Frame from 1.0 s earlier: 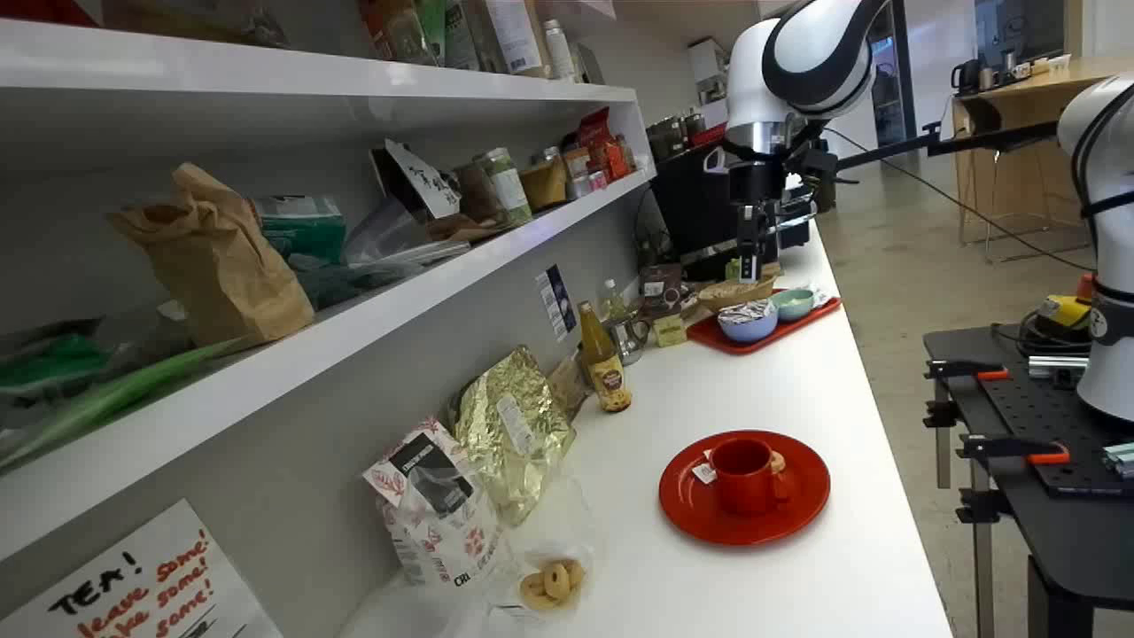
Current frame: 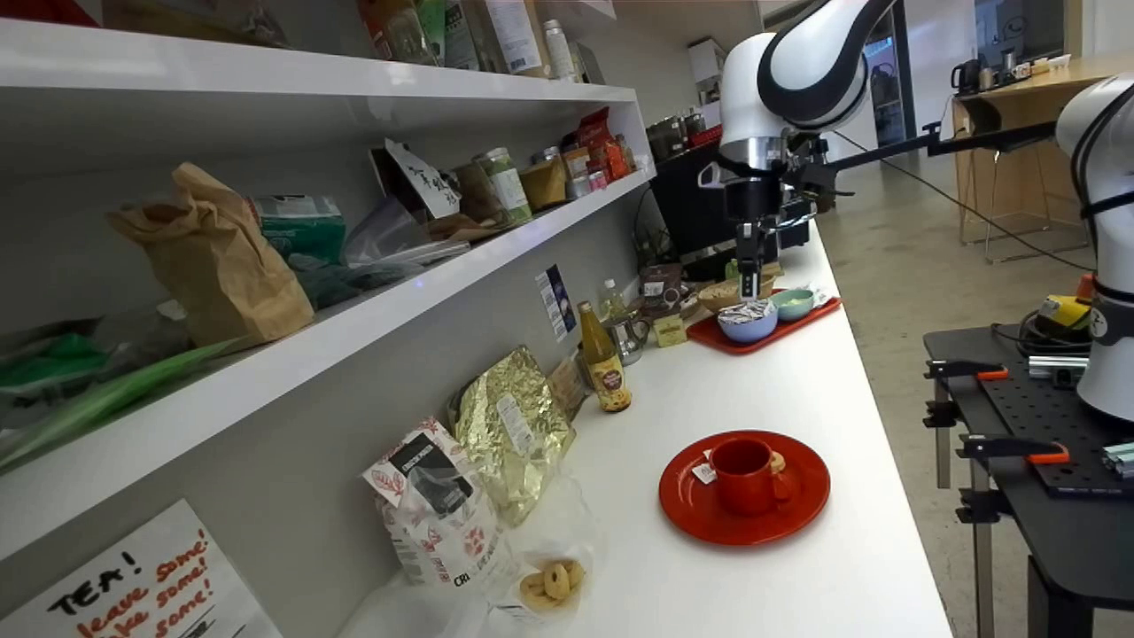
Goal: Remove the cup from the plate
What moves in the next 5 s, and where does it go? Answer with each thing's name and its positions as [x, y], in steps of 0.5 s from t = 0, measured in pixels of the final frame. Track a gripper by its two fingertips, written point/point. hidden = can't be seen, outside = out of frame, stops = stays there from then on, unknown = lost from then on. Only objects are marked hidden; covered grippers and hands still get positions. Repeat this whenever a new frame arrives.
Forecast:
gripper: [751, 294]/[747, 300] [756, 361]/[762, 378] [748, 402]/[750, 428] [733, 407]/[726, 435] [734, 423]/[726, 453] [738, 437]/[730, 469] [739, 437]/[730, 470] [746, 437]/[738, 469] [746, 437]/[738, 470] [746, 453]/[742, 472] [742, 463]/[742, 466]

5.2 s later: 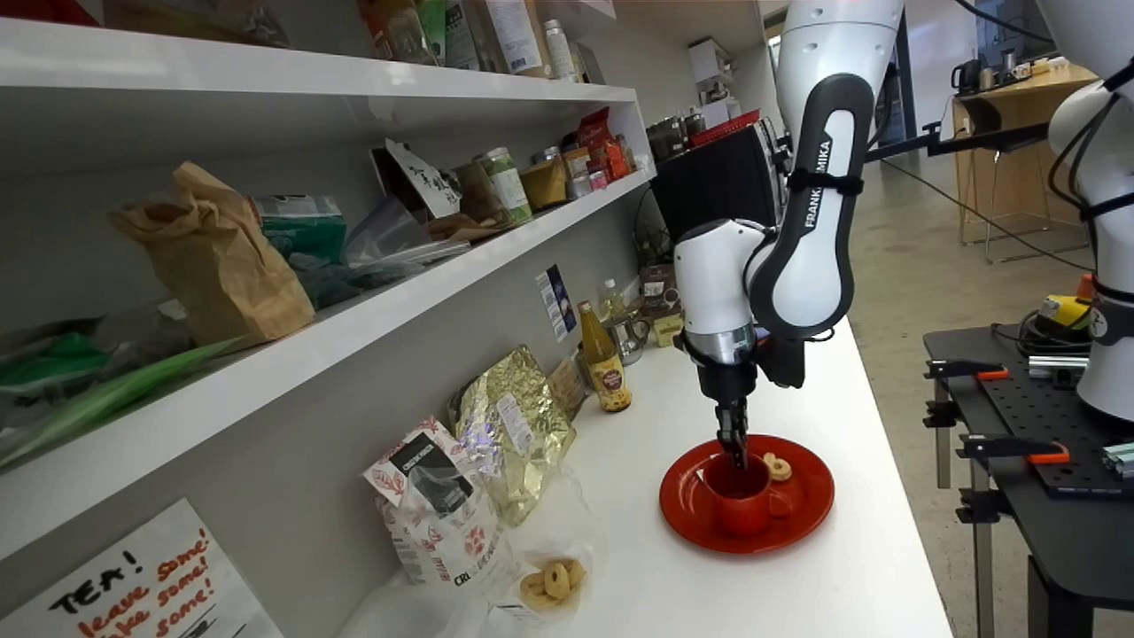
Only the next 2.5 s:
red cup: [742, 494] [734, 475] [726, 456] [732, 496] [736, 563] [757, 608]
gripper: [739, 465]/[739, 468] [722, 439]/[721, 441] [725, 424]/[724, 427] [728, 462]/[727, 465] [731, 522]/[730, 526] [753, 566]/[752, 570]

